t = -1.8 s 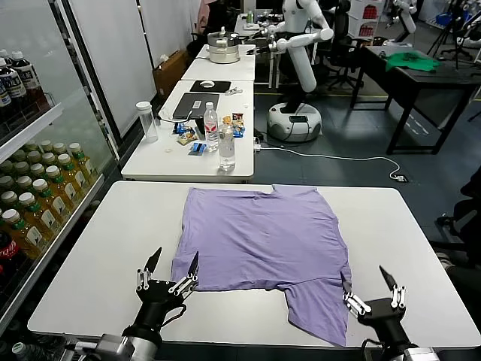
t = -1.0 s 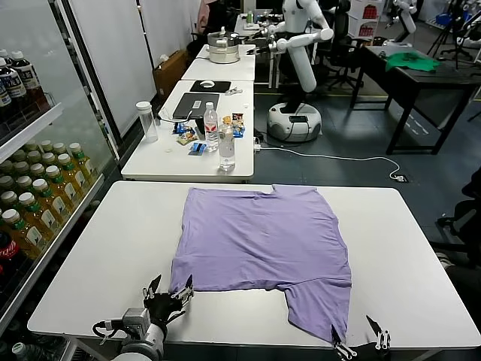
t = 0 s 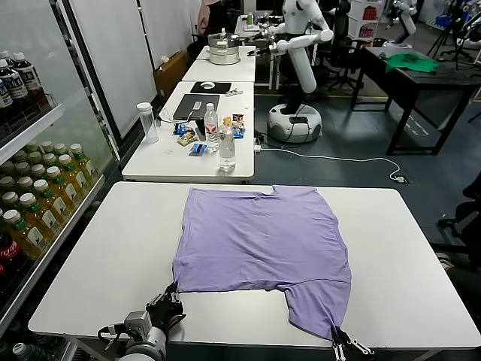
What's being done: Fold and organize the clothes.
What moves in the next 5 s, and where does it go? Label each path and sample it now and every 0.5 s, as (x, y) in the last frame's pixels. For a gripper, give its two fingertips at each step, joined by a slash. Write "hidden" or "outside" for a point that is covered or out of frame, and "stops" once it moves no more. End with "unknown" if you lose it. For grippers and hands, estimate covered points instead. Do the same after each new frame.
purple T-shirt: (266, 247) (264, 243) (263, 235) (262, 227) (261, 225) (261, 225) (261, 225) (261, 225) (261, 225) (262, 228) (266, 243)
robot's left gripper: (176, 291)/(178, 290) (171, 260)/(173, 260) (174, 242)/(176, 242) (175, 236)/(177, 236) (173, 239)/(178, 238) (165, 244)/(186, 240) (166, 251)/(193, 247) (175, 248)/(186, 247) (181, 248)/(183, 247) (181, 253)/(183, 252) (174, 267)/(177, 266)
robot's right gripper: (334, 325)/(332, 325) (341, 280)/(339, 281) (343, 246)/(341, 247) (339, 230)/(337, 230) (334, 228)/(328, 229) (354, 233)/(331, 238) (357, 257)/(329, 260) (342, 262)/(331, 263) (341, 258)/(339, 258) (345, 261)/(343, 261) (356, 285)/(354, 285)

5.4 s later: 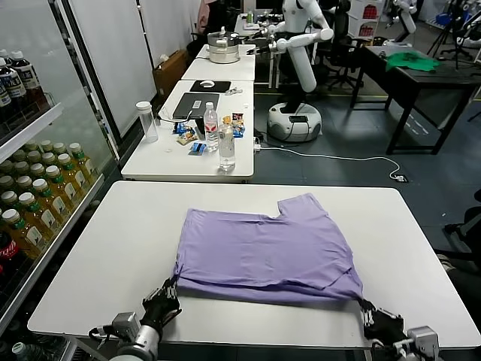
purple T-shirt: (269, 255) (270, 260) (270, 266) (271, 268) (271, 268) (271, 268) (271, 268) (271, 270) (272, 273) (273, 275) (275, 279)
robot's left gripper: (174, 282)/(176, 282) (165, 290)/(175, 289) (155, 264)/(183, 262) (174, 231)/(201, 229) (179, 220)/(204, 220) (179, 222)/(202, 222) (190, 230)/(199, 230) (192, 231)/(194, 231) (191, 225)/(193, 225) (192, 236)/(194, 236) (195, 252)/(197, 252)
robot's right gripper: (363, 310)/(360, 310) (376, 303)/(362, 307) (371, 261)/(340, 267) (346, 224)/(319, 227) (330, 209)/(306, 210) (324, 208)/(301, 208) (314, 210)/(304, 210) (311, 205)/(309, 205) (321, 200)/(319, 200) (341, 219)/(339, 219) (349, 239)/(347, 239)

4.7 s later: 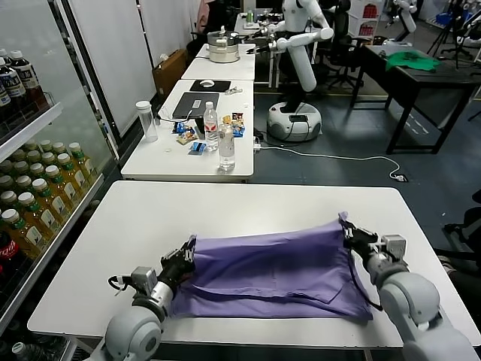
purple T-shirt: (274, 276) (275, 281) (277, 284) (277, 284) (277, 284) (254, 281) (196, 269) (211, 264) (230, 267) (233, 270) (234, 272)
robot's left gripper: (193, 245)/(195, 245) (192, 252)/(200, 253) (176, 253)/(203, 255) (177, 272)/(207, 272) (185, 280)/(198, 280) (167, 270)/(169, 270) (120, 238)/(122, 238) (176, 221)/(178, 221) (229, 233)/(231, 232) (256, 241)/(270, 243) (209, 244)/(237, 244)
robot's right gripper: (346, 230)/(344, 231) (349, 243)/(343, 243) (361, 248)/(338, 250) (368, 255)/(337, 257) (370, 255)/(339, 257) (372, 250)/(341, 252) (372, 253)/(341, 254) (373, 257)/(342, 258) (375, 258)/(343, 259) (372, 257)/(341, 258) (369, 256)/(338, 258)

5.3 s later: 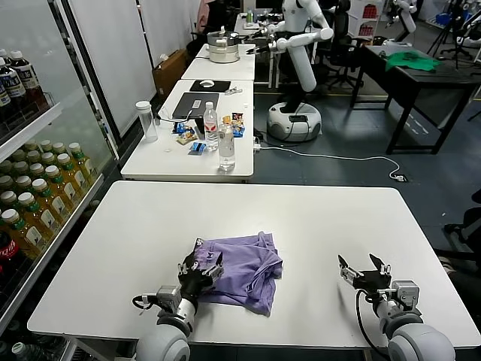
purple T-shirt: (234, 272) (235, 272) (237, 272) (201, 263) (125, 243) (154, 244) (198, 246) (210, 253) (210, 253) (210, 252) (228, 247)
robot's left gripper: (190, 256)/(218, 257) (188, 263)/(208, 263) (199, 261)/(202, 260) (168, 246)/(170, 245) (94, 203)/(96, 201) (178, 218)/(180, 218) (230, 226)/(239, 227) (198, 225)/(226, 227) (130, 235)/(163, 231) (112, 241)/(146, 235) (110, 241)/(145, 235)
robot's right gripper: (370, 257)/(339, 258) (370, 256)/(339, 257) (372, 257)/(341, 258) (372, 254)/(341, 255) (372, 253)/(341, 254) (378, 251)/(346, 252) (375, 246)/(344, 247) (341, 238)/(311, 242) (280, 238)/(252, 243) (256, 243)/(233, 248) (255, 239)/(248, 241)

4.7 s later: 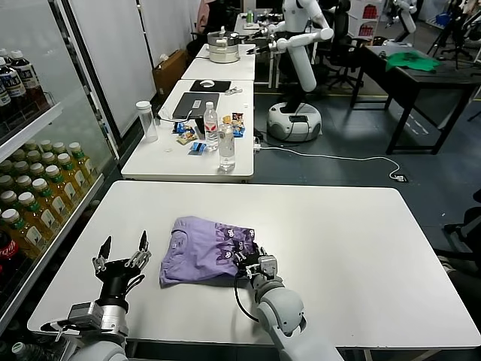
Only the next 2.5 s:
purple T-shirt: (210, 252) (239, 244) (258, 240) (263, 240) stops
robot's left gripper: (110, 240)/(144, 234) (113, 240)/(147, 234) (126, 241)/(160, 237) (138, 242)/(172, 239) (145, 241)/(178, 240) (142, 241)/(176, 241)
robot's right gripper: (251, 244)/(235, 248) (266, 232)/(264, 233) (306, 217)/(295, 221) (352, 221)/(322, 228) (372, 232)/(338, 238) (376, 232)/(341, 237)

